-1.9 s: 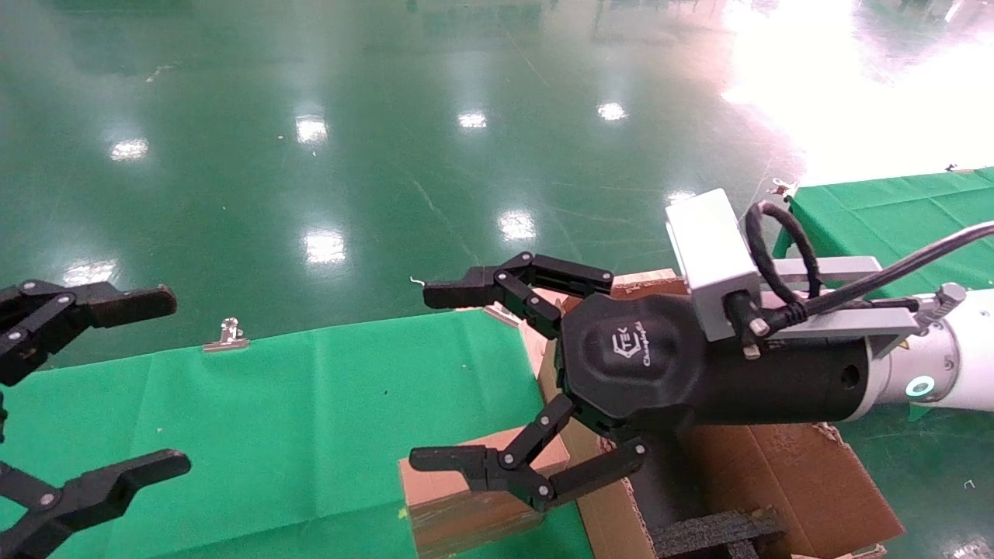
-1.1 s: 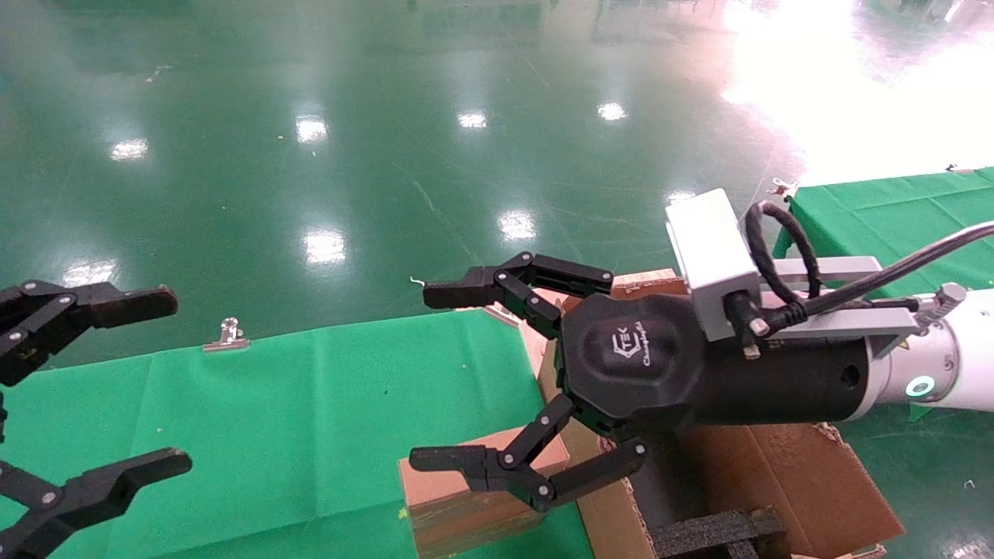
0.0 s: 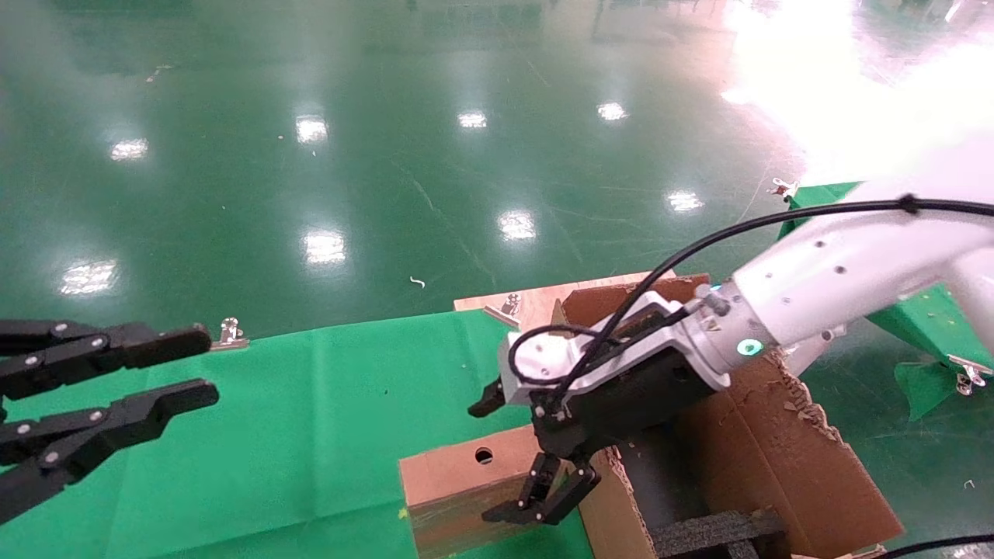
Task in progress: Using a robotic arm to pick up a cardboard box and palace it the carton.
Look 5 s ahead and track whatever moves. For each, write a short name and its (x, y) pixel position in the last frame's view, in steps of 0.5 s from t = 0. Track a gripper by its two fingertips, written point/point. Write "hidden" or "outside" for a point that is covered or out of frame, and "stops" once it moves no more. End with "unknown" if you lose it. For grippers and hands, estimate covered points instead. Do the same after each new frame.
small cardboard box with hole: (481, 489) (481, 489) (481, 489) (482, 492) (481, 491) (473, 459) (471, 333) (600, 274) (737, 298) (755, 328) (760, 315)
robot's left gripper: (91, 418)/(85, 359) (94, 393)/(93, 379) (94, 389)/(93, 382) (94, 400)/(91, 372) (86, 432)/(77, 348) (66, 466)/(55, 330) (57, 478)/(46, 325) stops
robot's right gripper: (486, 511)/(472, 428) (517, 512)/(492, 439) (529, 516)/(497, 447) (527, 516)/(497, 450) (521, 511)/(498, 461) (505, 481)/(495, 456) (494, 314)/(488, 294) (605, 231)/(602, 212) (767, 281)/(767, 263) (784, 310)/(785, 293) (788, 299)/(796, 287)

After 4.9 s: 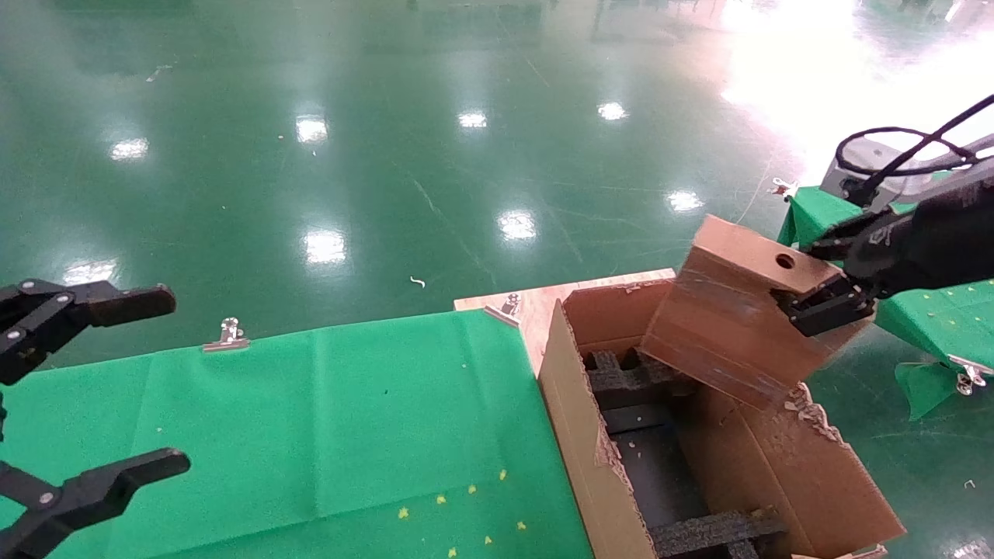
small cardboard box with hole: (753, 312) (786, 326) (811, 338) (799, 354) (780, 373) (763, 390) (749, 405) (741, 421) (736, 433) (735, 444) (731, 443)
robot's right gripper: (783, 297)/(789, 284) (817, 309)/(831, 302) (820, 313)/(835, 309) (807, 330)/(822, 327) (787, 347)/(802, 344) (771, 365)/(785, 362) (755, 380)/(768, 376) (745, 399)/(758, 396) (741, 419)/(753, 416) (740, 437)/(752, 434) (737, 444)/(749, 442)

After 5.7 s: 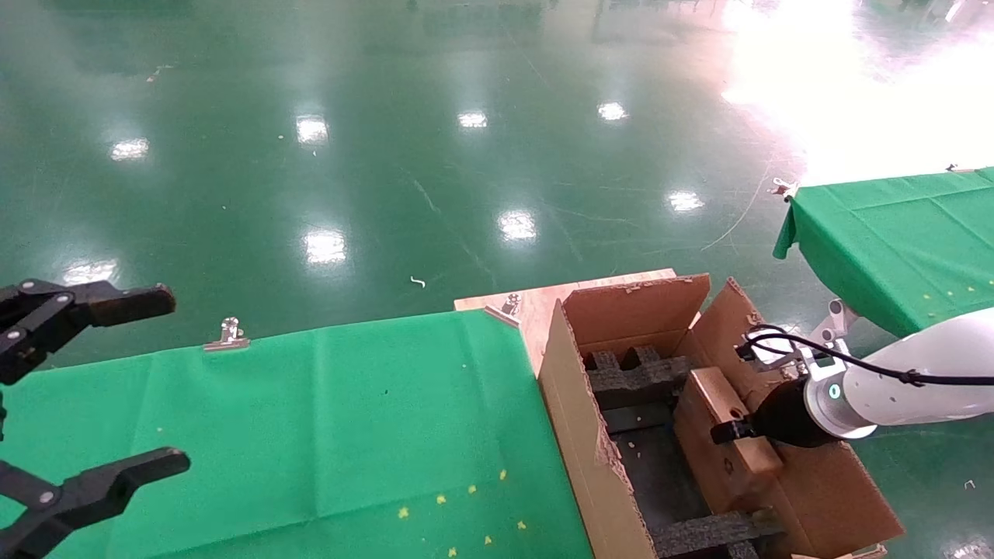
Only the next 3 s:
small cardboard box with hole: (725, 441) (715, 450) (705, 460) stops
robot's right gripper: (726, 424)/(750, 418) (670, 324)/(712, 315) (596, 249)/(646, 244) (543, 284)/(591, 270) (469, 335)/(510, 303) (416, 381)/(446, 320) (404, 428)/(417, 321)

